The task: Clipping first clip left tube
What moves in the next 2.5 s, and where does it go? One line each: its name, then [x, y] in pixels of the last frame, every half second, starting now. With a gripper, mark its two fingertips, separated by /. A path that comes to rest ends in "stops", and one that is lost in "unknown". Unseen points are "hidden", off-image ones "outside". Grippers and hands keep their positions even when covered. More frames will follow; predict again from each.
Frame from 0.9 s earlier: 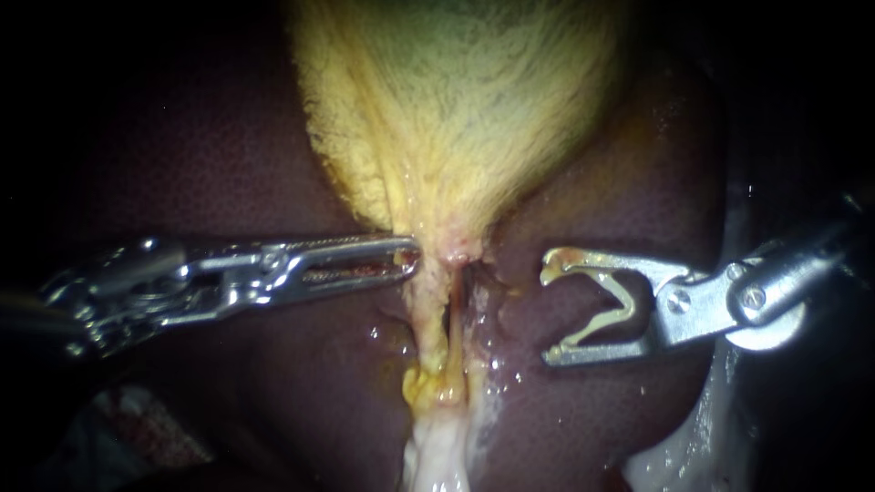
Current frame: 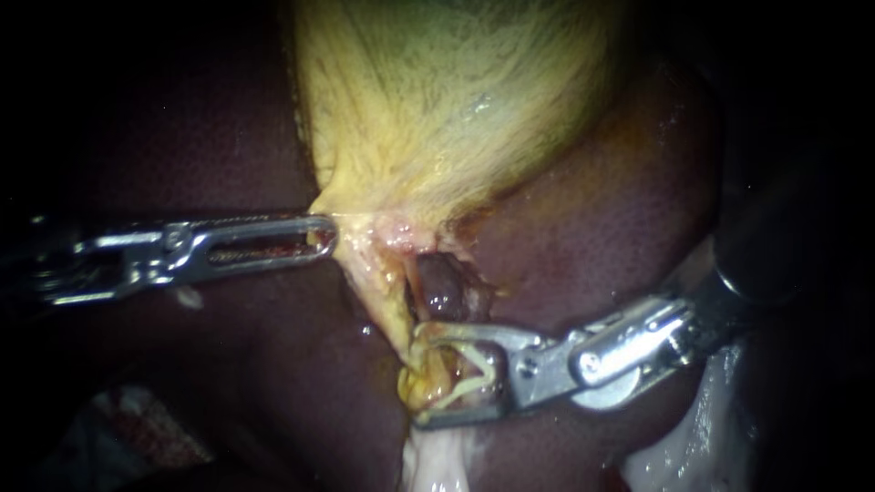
pale surgical clip: [453, 373] [440, 336] [429, 351] [408, 376] [392, 394] [395, 384]
yellowish duct tube: [383, 303] [383, 309] [384, 313] [383, 319] stops
left gripper: [336, 232]/[330, 242] [335, 238]/[328, 247] [340, 241]/[334, 250] [347, 242]/[340, 252] [352, 244]/[345, 253] [354, 246]/[346, 254]
right gripper: [417, 331]/[416, 420] [407, 295]/[403, 380] [398, 312]/[392, 394] [375, 341]/[376, 419] [358, 367]/[362, 433] [362, 379]/[361, 396]

